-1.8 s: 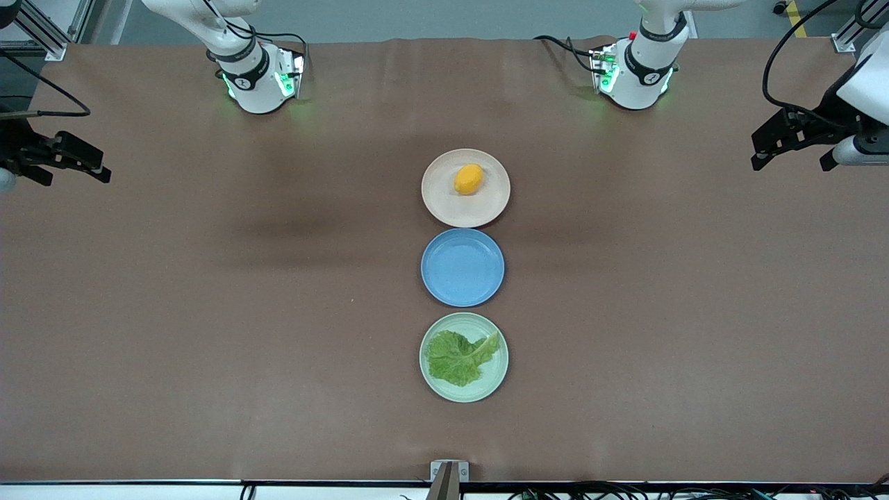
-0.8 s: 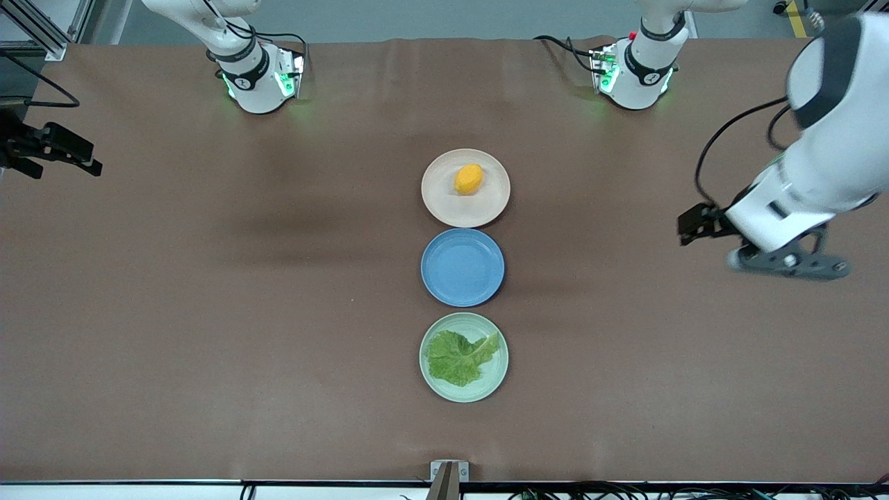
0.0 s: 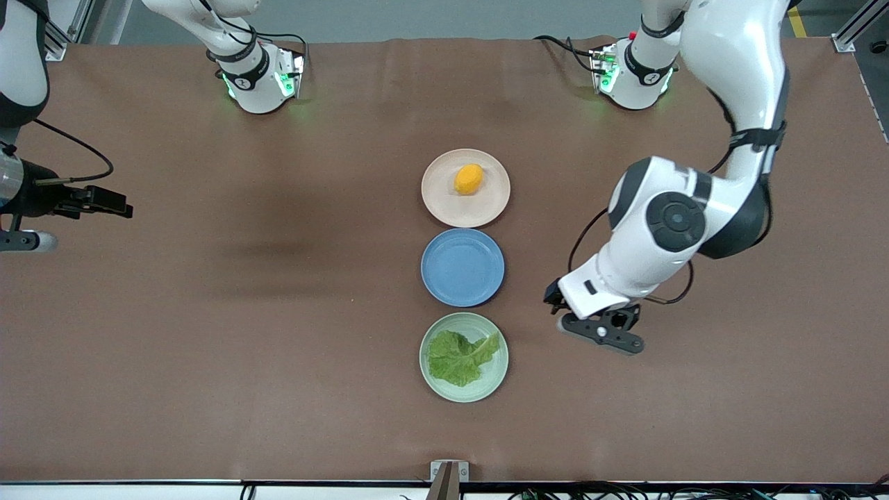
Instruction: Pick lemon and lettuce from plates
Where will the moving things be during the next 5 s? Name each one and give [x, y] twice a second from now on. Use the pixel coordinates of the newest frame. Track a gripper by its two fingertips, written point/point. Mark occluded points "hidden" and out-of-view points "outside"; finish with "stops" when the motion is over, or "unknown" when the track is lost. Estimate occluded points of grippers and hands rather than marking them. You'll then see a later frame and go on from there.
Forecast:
yellow lemon: [469, 179] [469, 179] [469, 179] [469, 179] [469, 180] [468, 180] [443, 197] [404, 222] [365, 247] [249, 279] [232, 294]
green lettuce leaf: [461, 357] [461, 357] [461, 357] [461, 357] [461, 361] [460, 365] [495, 364] [548, 361] [602, 357] [646, 323] [656, 291]
robot's left gripper: [556, 310]/[601, 325] [497, 331]/[535, 349] [476, 338]/[510, 355] [474, 337]/[497, 351] [476, 342]/[491, 351] [485, 351]/[487, 352] [495, 362]/[497, 363] [545, 358]/[546, 359] [626, 331]/[627, 332] [669, 297]/[670, 297] [676, 266]/[677, 266]
robot's right gripper: [80, 213]/[129, 212] [172, 191]/[215, 207] [316, 176]/[352, 200] [420, 171]/[447, 195] [442, 172]/[467, 194] [453, 174]/[477, 195] [457, 174]/[478, 192] [449, 186]/[466, 199] [354, 241]/[377, 251] [235, 282]/[259, 286] [220, 296]/[243, 297]

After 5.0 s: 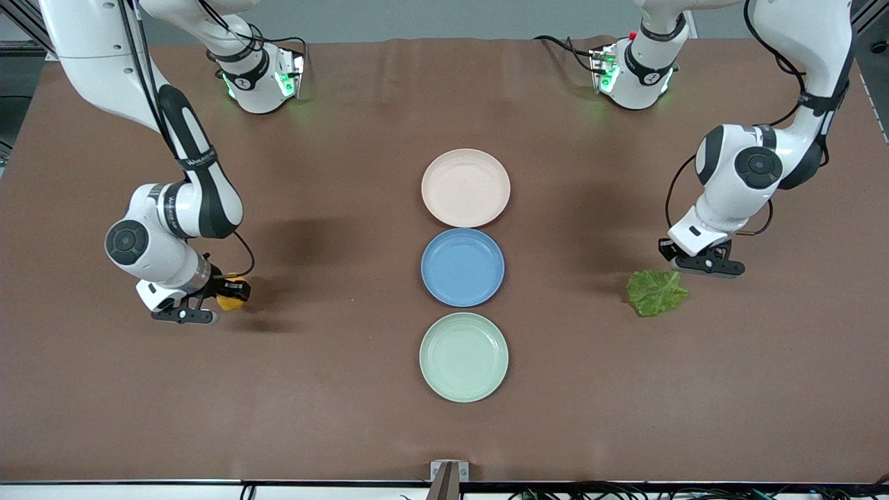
green lettuce leaf: [656, 292] [668, 276] [668, 275] [668, 275] [668, 275] [655, 285] stops
robot's left gripper: [675, 267]/[677, 267] [685, 248]/[687, 248] [684, 247]/[685, 247] [685, 231]/[687, 231] [685, 247]/[687, 248] [666, 266]/[682, 268] [689, 285]/[735, 290] [743, 252]/[798, 253] [785, 216]/[847, 214] [783, 158]/[842, 157] [759, 140]/[817, 137]
robot's right gripper: [220, 295]/[243, 297] [228, 296]/[251, 297] [233, 293]/[256, 294] [217, 292]/[253, 293] [160, 296]/[200, 295] [113, 280]/[157, 280] [88, 281]/[135, 281] [78, 264]/[127, 265] [67, 236]/[118, 236] [67, 209]/[116, 209] [57, 187]/[109, 186]

